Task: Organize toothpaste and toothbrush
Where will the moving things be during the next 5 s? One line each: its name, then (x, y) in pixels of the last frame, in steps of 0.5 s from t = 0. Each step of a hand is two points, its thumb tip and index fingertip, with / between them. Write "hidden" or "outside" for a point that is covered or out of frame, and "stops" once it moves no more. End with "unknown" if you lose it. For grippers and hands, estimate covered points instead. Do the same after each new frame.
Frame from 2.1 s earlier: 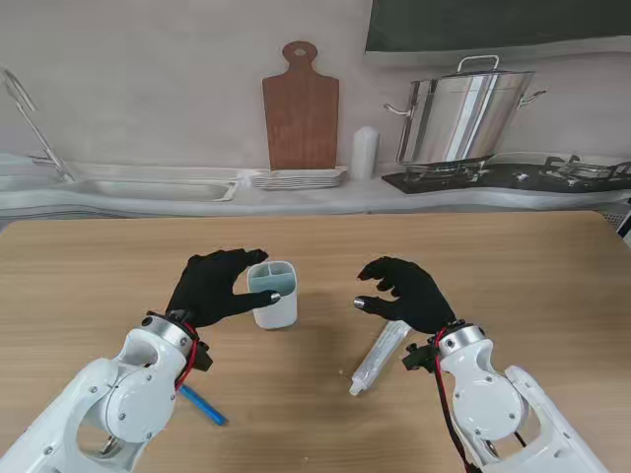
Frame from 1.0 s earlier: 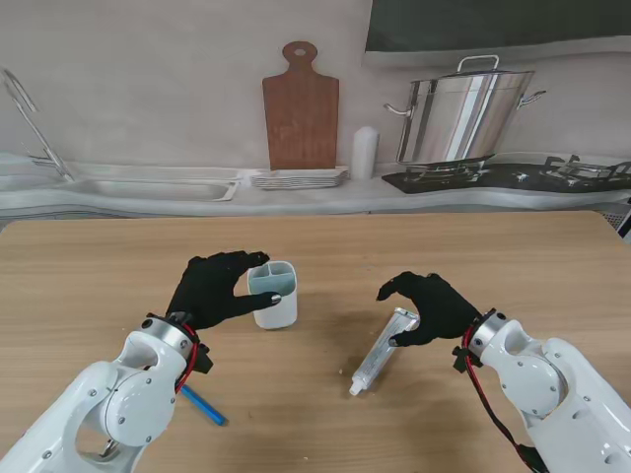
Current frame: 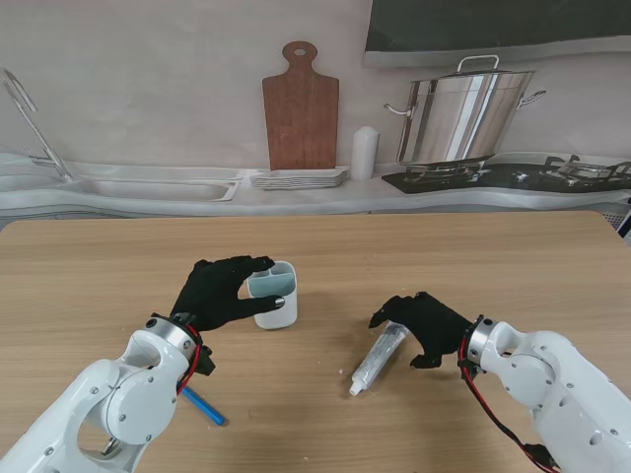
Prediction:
white toothpaste tube: (382, 351) (381, 350) (379, 349) (379, 349) (380, 350) (378, 348) (375, 346) (374, 346) (374, 344) (382, 341) (390, 340)
right hand: (412, 365)/(371, 326) (408, 354)/(377, 321) (404, 349)/(374, 320) (402, 347)/(370, 320) (399, 338)/(379, 324) (399, 333)/(381, 319) (400, 335)/(374, 321) (400, 336)/(374, 322) (398, 332)/(376, 323) (410, 329)/(390, 318) (422, 334)/(402, 319)

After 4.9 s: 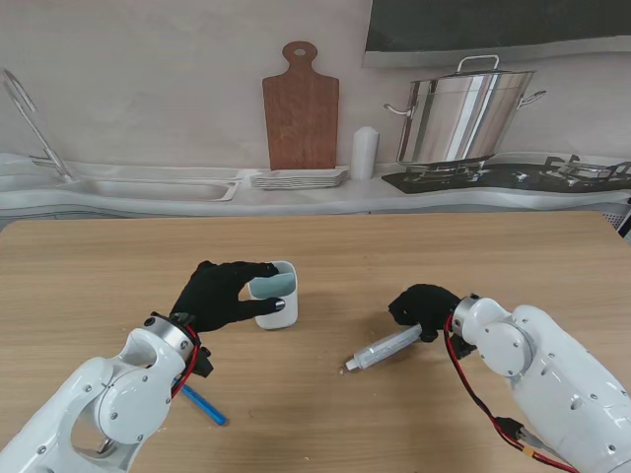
white toothpaste tube: (390, 344) (387, 318) (382, 292) (348, 264) (299, 261) (300, 268) (298, 274) (292, 277) (284, 281) (279, 285) (282, 286)
left hand: (283, 305)/(278, 270) (281, 305)/(275, 270) (277, 303)/(271, 269) (268, 290)/(260, 256) (249, 276)/(240, 246) stops
right hand: (422, 337)/(402, 322) (421, 312)/(401, 297) (418, 290)/(400, 271) (387, 262)/(374, 243) (338, 258)/(325, 239) (335, 264)/(322, 248) (329, 268)/(315, 252) (314, 267)/(300, 252) (296, 271)/(282, 257) (281, 270)/(268, 257) (270, 269)/(260, 245)

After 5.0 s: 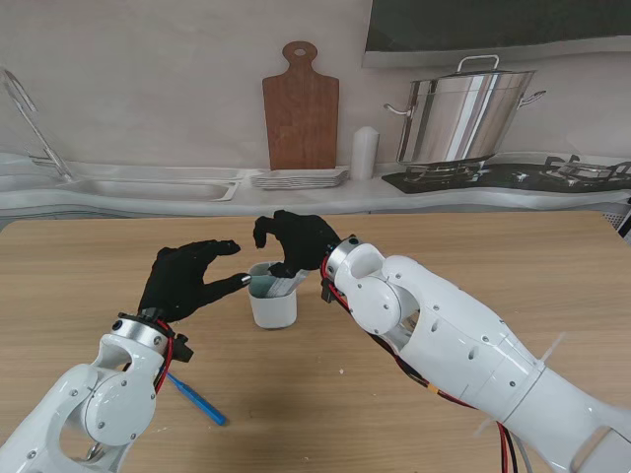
blue toothbrush: (187, 391) (187, 391) (187, 391) (187, 391) (187, 391) (189, 390) (194, 387) (196, 386) (196, 386) (198, 386) (204, 379)
left hand: (249, 279)/(240, 248) (248, 278)/(238, 248) (237, 300)/(229, 272) (225, 365)/(219, 343) (219, 389)/(214, 372) (219, 399)/(215, 384) (221, 397)/(214, 383) (214, 394)/(204, 369) (209, 412)/(190, 388) (209, 407)/(192, 380) (184, 406)/(206, 368)
right hand: (270, 269)/(260, 245) (271, 259)/(261, 209) (339, 271)/(333, 223) (365, 307)/(360, 268) (371, 320)/(364, 281) (373, 320)/(368, 285) (378, 318)/(373, 286) (381, 317)/(377, 287) (386, 316)/(383, 286) stops

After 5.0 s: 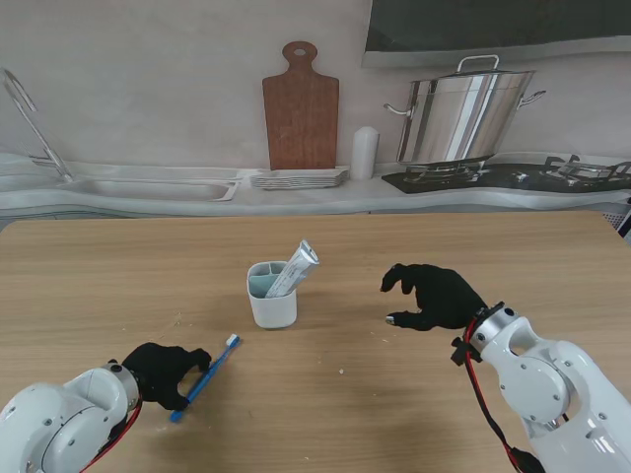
blue toothbrush: (204, 379) (209, 379) (211, 378) (211, 378) (211, 378) (210, 381) (208, 383) (204, 371) (202, 311) (235, 257) (255, 232)
left hand: (184, 406)/(206, 368) (200, 400)/(210, 363) (208, 393)/(214, 367) (207, 389)/(216, 372) (211, 387)/(221, 373) (208, 390)/(221, 376) (205, 393)/(220, 378) (200, 382)/(212, 369) (201, 321)/(209, 305) (234, 266)/(239, 251) (255, 240)/(256, 223)

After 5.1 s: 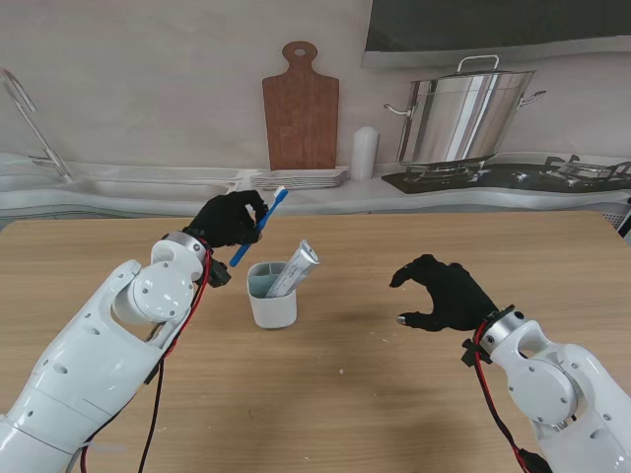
blue toothbrush: (258, 228) (266, 223) (270, 231) (271, 241) (270, 251) (268, 257) (266, 267) (263, 279) (261, 281) (257, 283) (255, 284)
left hand: (258, 236)/(259, 219) (268, 233)/(268, 216) (272, 239)/(271, 222) (274, 249)/(272, 234) (272, 261)/(271, 245) (269, 264)/(268, 247) (270, 263)/(268, 249) (271, 262)/(267, 252) (274, 258)/(269, 247) (276, 253)/(270, 241) (265, 253)/(259, 242)

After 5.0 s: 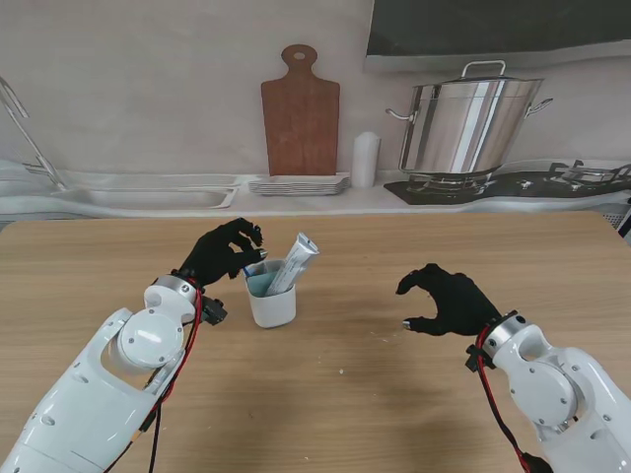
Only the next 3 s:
left hand: (265, 253)/(259, 242) (257, 258)/(250, 240) (247, 272)/(235, 236) (238, 297)/(219, 250) (240, 314)/(221, 263) (244, 326)/(227, 275) (247, 331)/(232, 281)
right hand: (403, 324)/(398, 293) (407, 318)/(403, 287) (406, 318)/(402, 284) (402, 324)/(397, 283) (400, 329)/(395, 289) (399, 335)/(395, 297) (399, 341)/(395, 303)

